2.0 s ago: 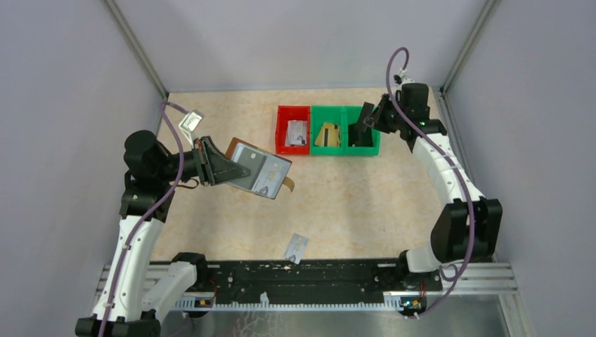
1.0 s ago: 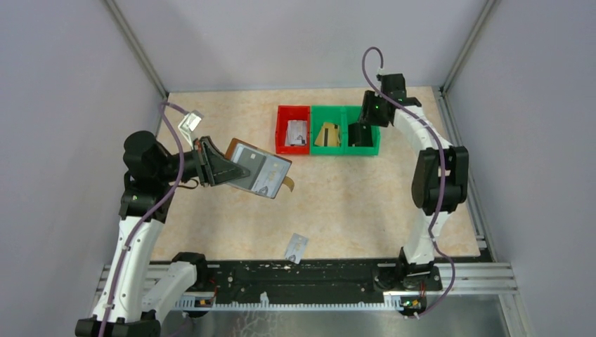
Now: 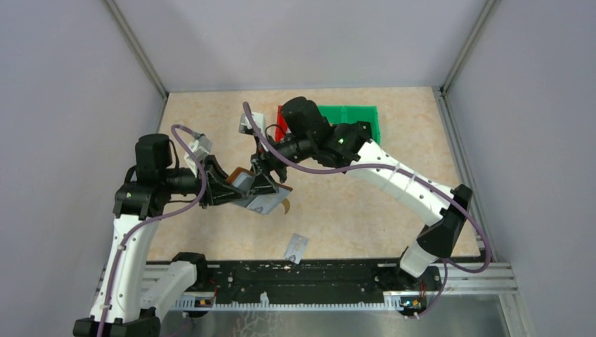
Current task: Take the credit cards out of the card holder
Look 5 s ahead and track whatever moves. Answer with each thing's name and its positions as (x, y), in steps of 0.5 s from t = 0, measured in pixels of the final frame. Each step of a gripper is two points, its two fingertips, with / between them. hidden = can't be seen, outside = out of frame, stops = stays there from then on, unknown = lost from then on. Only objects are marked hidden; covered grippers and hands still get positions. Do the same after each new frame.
brown leather card holder: (258, 190) (256, 183) (254, 171) (252, 172) (249, 177) (248, 181) (252, 174) (255, 171) (258, 172) (259, 170) (258, 166)
silver credit card: (267, 200) (265, 197) (258, 189) (251, 188) (245, 189) (242, 191) (242, 181) (243, 176) (243, 176) (245, 172) (246, 167)
robot's left gripper: (248, 193)/(248, 195) (247, 187)/(246, 216) (247, 178)/(247, 196) (247, 179)/(247, 180) (245, 183)/(245, 184) (245, 189)/(245, 189) (242, 175)/(246, 202) (248, 171)/(250, 190) (247, 173)/(246, 178) (247, 176)/(247, 177) (247, 169)/(247, 169)
robot's right gripper: (247, 194)/(248, 178) (246, 182)/(247, 181) (259, 163)/(259, 162) (254, 164)/(254, 163) (246, 164)/(253, 142) (247, 200)/(252, 174) (248, 175)/(249, 173) (263, 168)/(263, 167) (269, 173)/(269, 171) (277, 171)/(279, 160) (284, 155)/(288, 143)

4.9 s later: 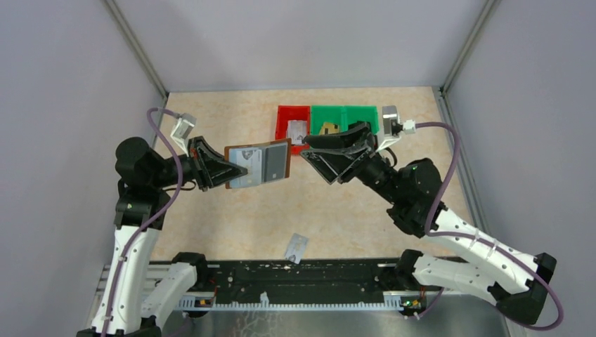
brown leather card holder: (258, 164) (259, 170) (259, 174) (259, 177) (260, 180) (259, 178) (257, 175) (258, 178) (252, 171) (243, 159) (239, 155)
silver credit card: (246, 166) (246, 172) (247, 176) (250, 179) (259, 182) (267, 181) (272, 178) (260, 179) (262, 176) (273, 170) (295, 137)
robot's left gripper: (247, 168)/(247, 169) (247, 174)/(247, 175) (247, 179)/(247, 180) (247, 180)/(247, 181) (247, 181)/(247, 181) (247, 178)/(247, 178) (246, 173)/(246, 175) (248, 172)/(248, 181) (246, 169)/(246, 169) (242, 157)/(243, 158) (232, 150)/(233, 150)
robot's right gripper: (298, 149)/(302, 137) (262, 179)/(267, 170) (258, 185)/(260, 178) (255, 184)/(255, 183) (263, 188)/(263, 187) (271, 188)/(271, 187) (276, 182)/(276, 182) (266, 184)/(266, 184) (270, 182)/(270, 182) (280, 178)/(280, 178) (300, 143)/(300, 143)

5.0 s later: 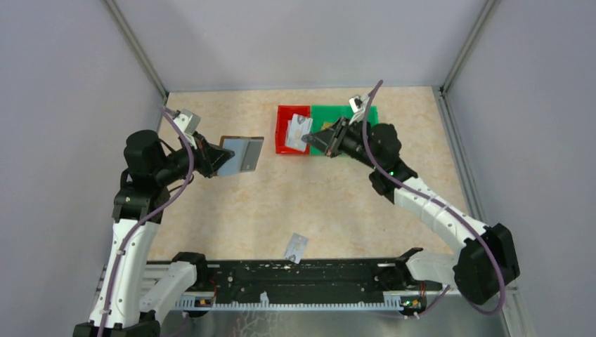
brown leather card holder: (239, 155) (247, 177) (255, 199) (262, 214) (270, 211) (278, 209) (277, 210) (276, 211) (273, 206) stops
robot's left gripper: (233, 152)/(233, 152) (242, 175)/(242, 175) (251, 194)/(251, 194) (262, 203)/(262, 204) (277, 199)/(277, 200) (275, 184)/(281, 208) (285, 217)/(289, 239) (275, 208)/(279, 216) (263, 177)/(277, 194) (225, 142)/(244, 152) (223, 158)/(242, 162)
robot's right gripper: (302, 137)/(303, 137) (302, 118)/(302, 118) (298, 128)/(299, 128) (298, 128)/(303, 129) (313, 119)/(328, 120) (326, 152)/(345, 155) (332, 156)/(352, 160) (351, 150)/(371, 157) (370, 155)/(392, 165) (410, 168)/(435, 184) (406, 169)/(432, 181)

